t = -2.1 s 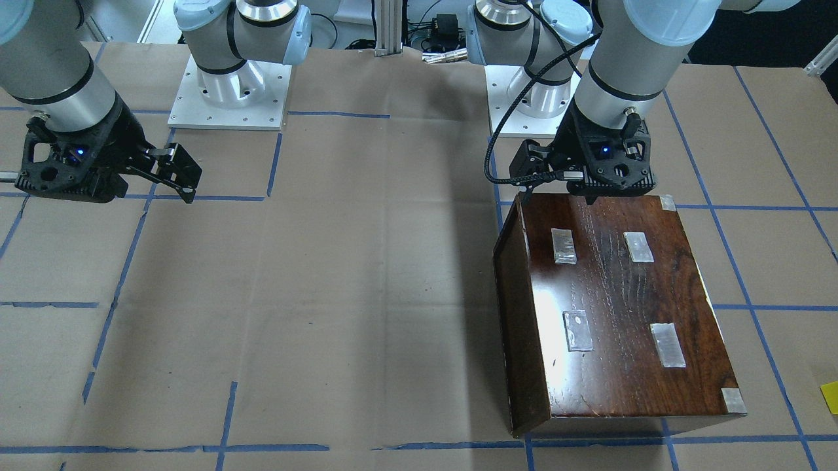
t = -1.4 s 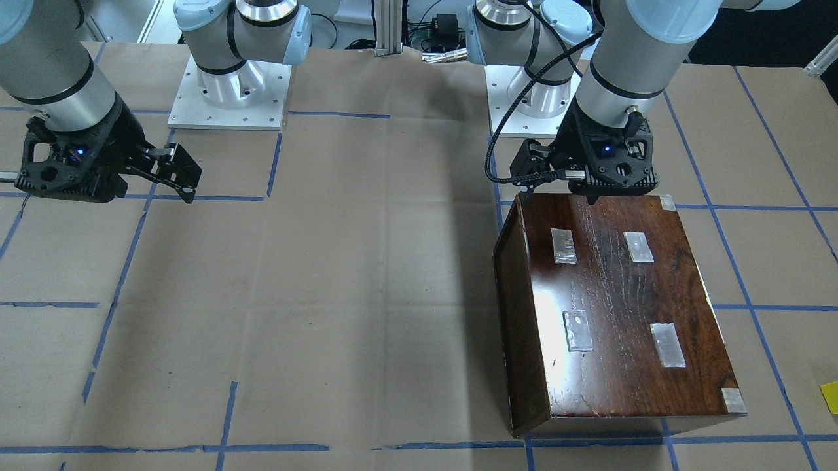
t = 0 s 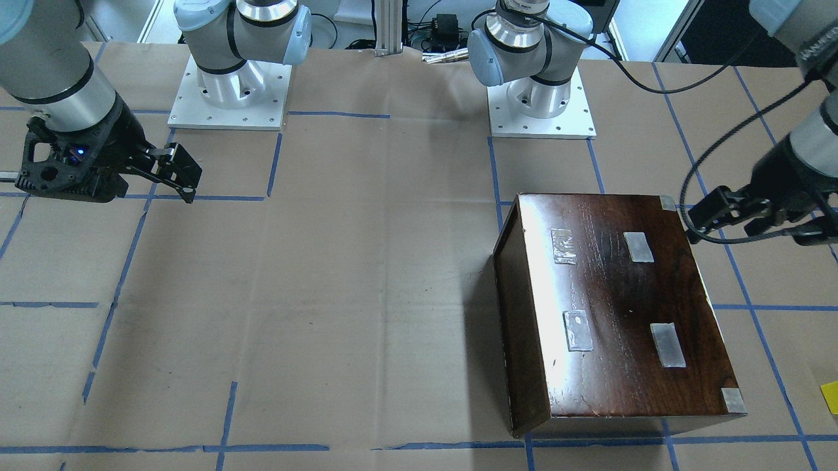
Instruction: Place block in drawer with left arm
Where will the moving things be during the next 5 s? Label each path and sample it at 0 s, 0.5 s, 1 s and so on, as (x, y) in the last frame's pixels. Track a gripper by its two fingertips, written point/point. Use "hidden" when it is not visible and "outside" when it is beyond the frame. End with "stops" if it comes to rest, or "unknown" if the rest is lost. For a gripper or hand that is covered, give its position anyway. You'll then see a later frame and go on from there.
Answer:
robot's left gripper: (743, 235)/(690, 239) (800, 263)/(752, 265) (794, 270)/(753, 268) (778, 275)/(740, 270) (759, 284)/(724, 278) (746, 292)/(712, 287) (739, 297)/(706, 292) (734, 304)/(701, 299) (729, 313)/(696, 308) (735, 315)/(701, 310) (739, 314)/(705, 309)

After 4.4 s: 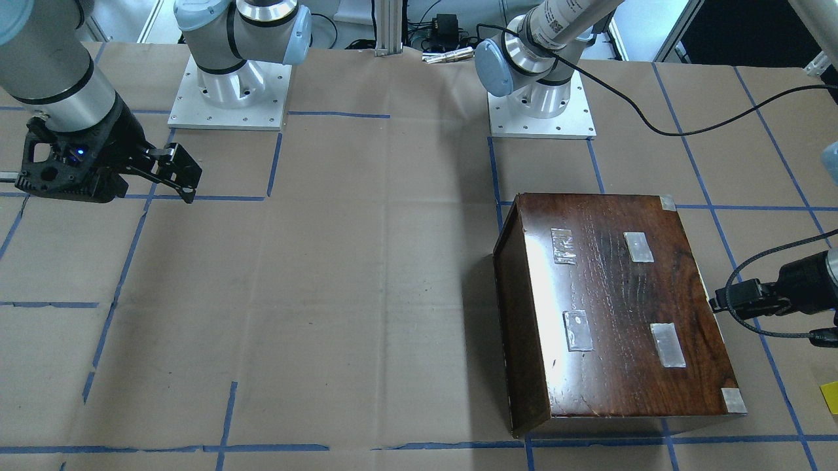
light wooden drawer: (618, 311) (623, 311) (627, 311) (636, 311) (650, 310) (662, 310) (674, 310) (685, 310) (696, 310) (702, 310) (706, 310)
robot's left gripper: (735, 315)/(701, 310) (739, 314)/(705, 309) (744, 314)/(709, 308) (750, 317)/(716, 311) (761, 315)/(727, 310) (775, 311)/(740, 306) (794, 308)/(759, 303) (799, 306)/(764, 301) (807, 303)/(772, 298) (823, 304)/(787, 298) outside/(807, 298)

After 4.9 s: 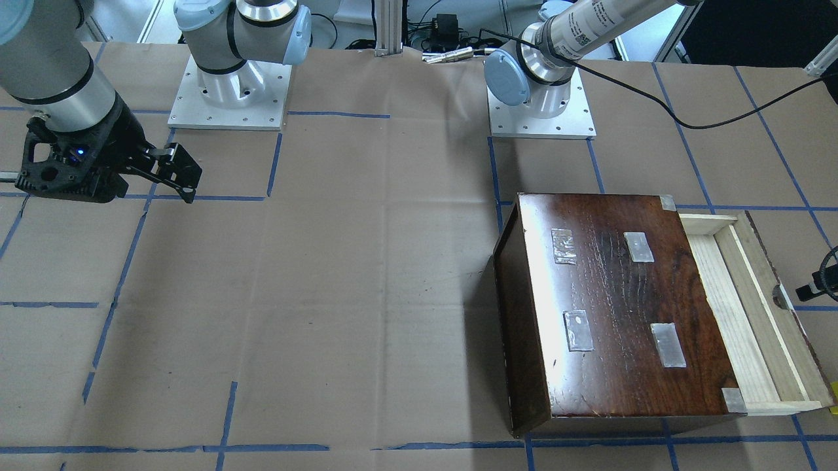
yellow block: (834, 398) (834, 398) (834, 398) (834, 398) (834, 398) (834, 398) hidden hidden hidden hidden (771, 264)
robot's left gripper: (836, 303)/(799, 297) outside outside outside outside outside outside/(836, 402) outside outside outside (807, 265)/(779, 266)

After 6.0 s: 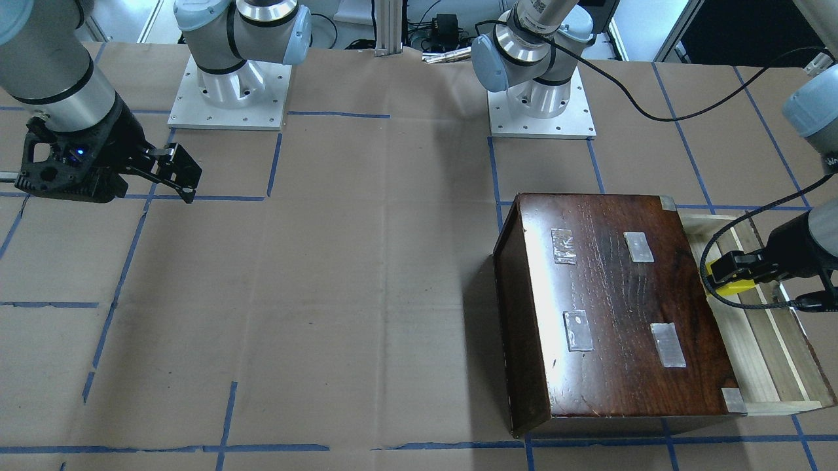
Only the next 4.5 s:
robot's left gripper: (736, 284)/(709, 284) (769, 287)/(720, 288) (792, 273)/(738, 275) (792, 252)/(738, 257) (735, 212)/(680, 221) (629, 193)/(569, 198) (585, 190)/(526, 192) (588, 188)/(529, 190) (587, 184)/(527, 182) (587, 182)/(527, 179)

